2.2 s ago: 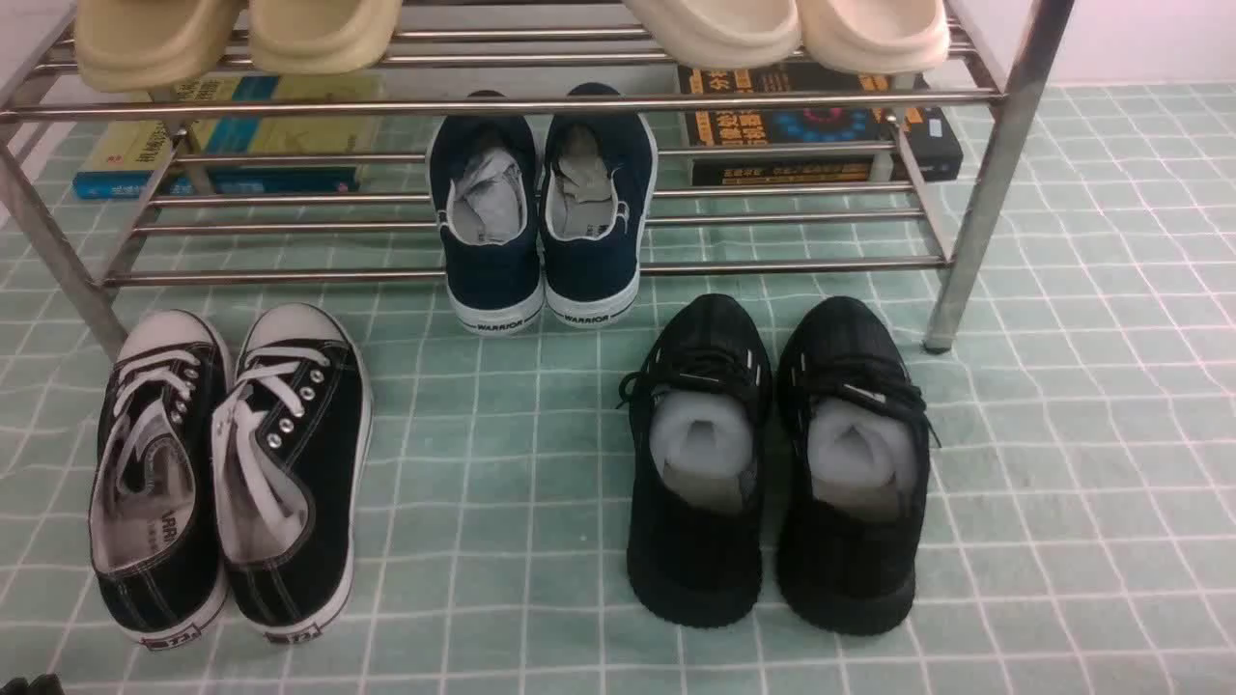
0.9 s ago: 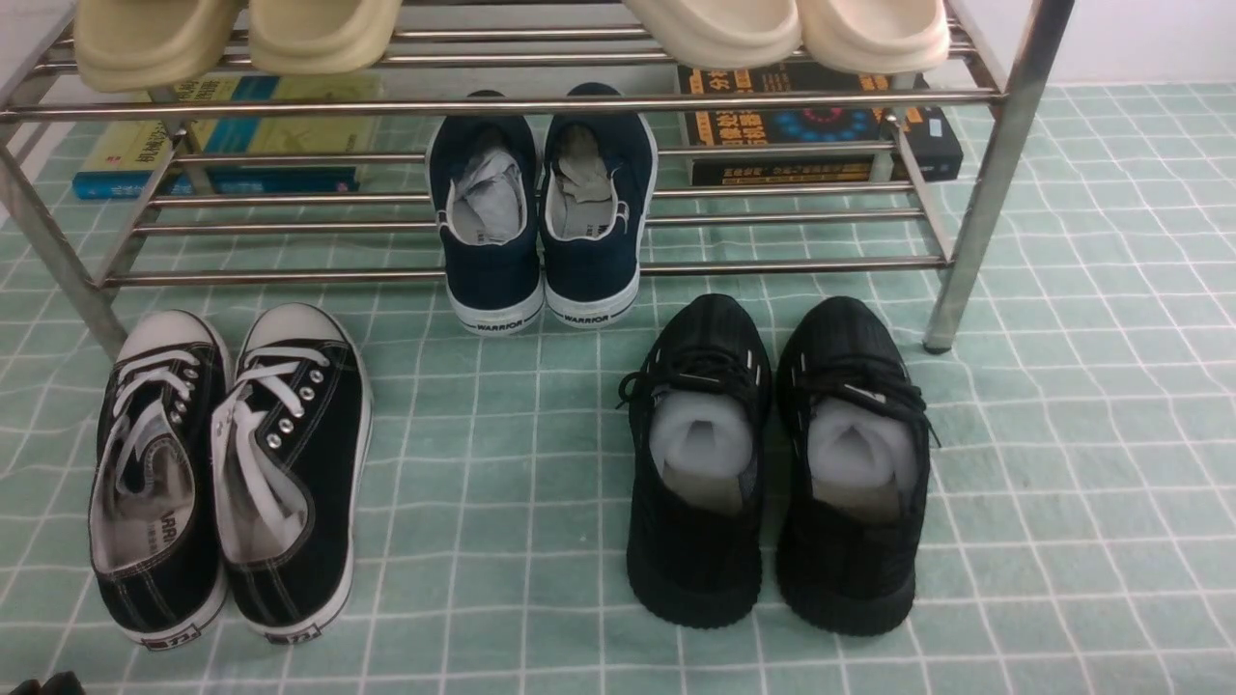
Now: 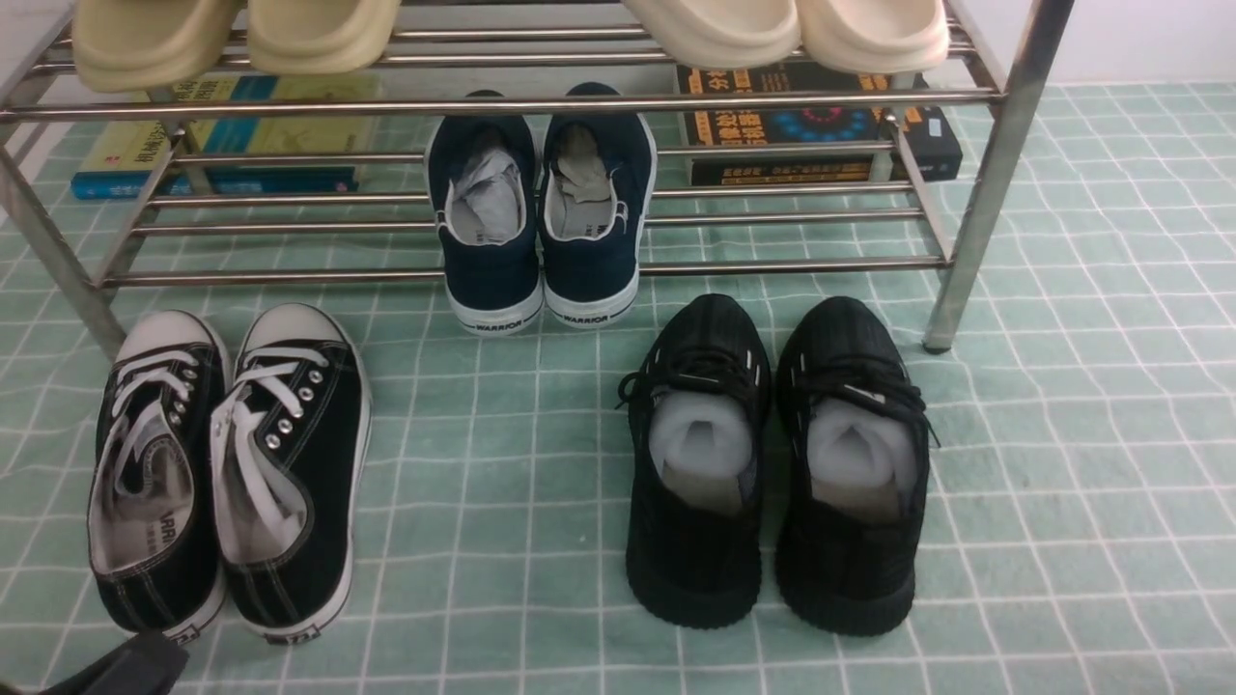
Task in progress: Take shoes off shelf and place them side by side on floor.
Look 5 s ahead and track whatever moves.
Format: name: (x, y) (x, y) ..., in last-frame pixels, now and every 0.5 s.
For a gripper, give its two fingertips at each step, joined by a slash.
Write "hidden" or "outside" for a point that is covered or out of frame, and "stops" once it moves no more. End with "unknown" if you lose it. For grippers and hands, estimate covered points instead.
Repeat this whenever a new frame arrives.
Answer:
navy slip-on shoe: (487, 214) (487, 214) (487, 214) (487, 214) (444, 232) (401, 250) (400, 351) (432, 439) (451, 454) (452, 471) (452, 471)
robot's left gripper: (139, 672)/(151, 655) (175, 548)/(175, 548) (337, 313)/(344, 311) (388, 232)/(445, 206) (436, 234)/(455, 224) (375, 182)/(383, 178) (333, 358)/(342, 356) (373, 398)/(380, 392) (377, 466)/(393, 456) (339, 387)/(395, 372) (457, 242)/(509, 224)

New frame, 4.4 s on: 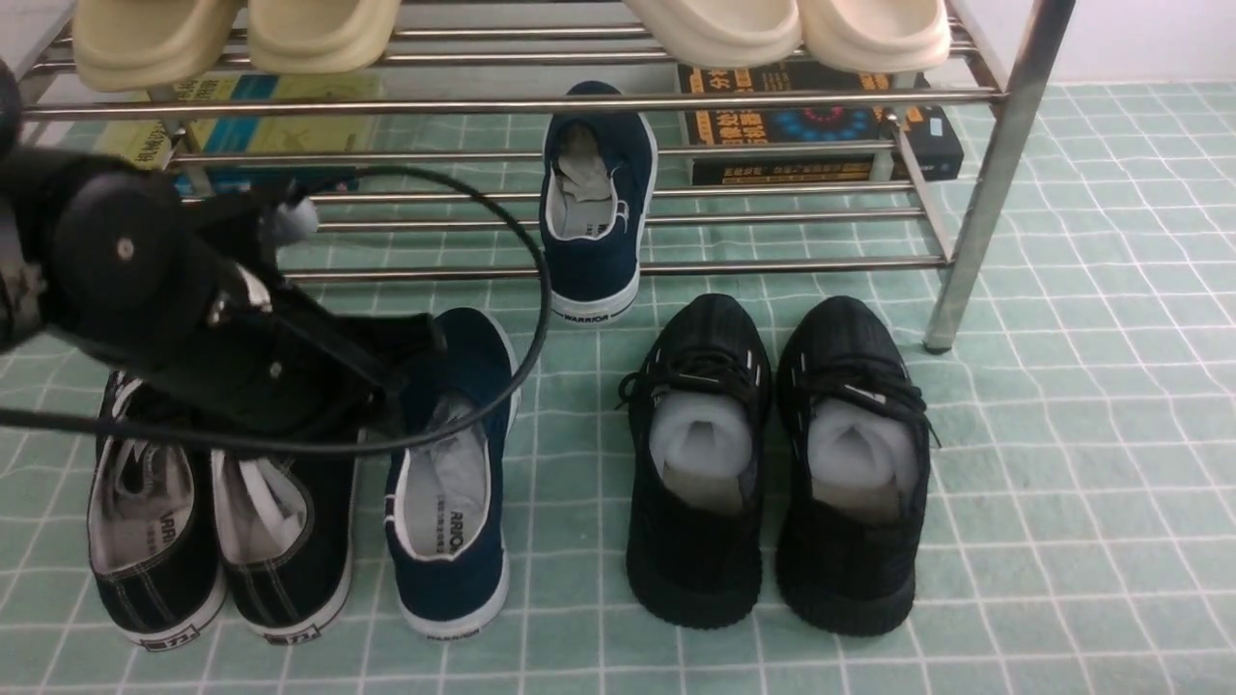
navy slip-on shoe: (597, 205) (597, 205) (597, 205) (592, 208) (569, 223) (548, 250) (536, 320) (539, 359) (569, 386) (577, 412) (579, 436)
robot's left gripper: (338, 432)/(392, 416) (435, 244)/(488, 227) (517, 221)/(564, 199) (543, 239)/(576, 220) (553, 238)/(558, 236) (453, 240)/(459, 238) (480, 360)/(486, 357) (491, 396)/(497, 395) (529, 429)/(536, 428) (528, 444)/(535, 443) (529, 454)/(536, 454)

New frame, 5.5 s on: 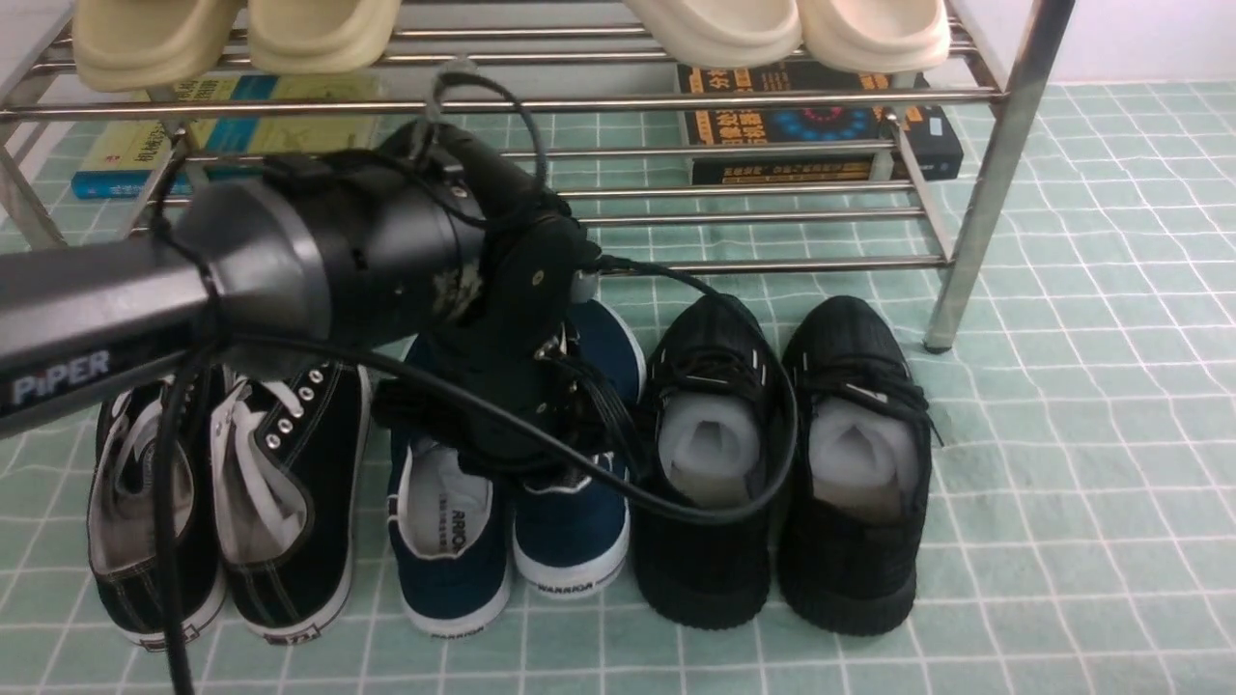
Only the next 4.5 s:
robot's left gripper: (523, 477)/(535, 479) (489, 340)/(558, 342) (166, 255)/(166, 255) (145, 584)/(145, 584) (207, 639)/(209, 640) (150, 635)/(154, 636) (38, 693)/(46, 693) outside stops

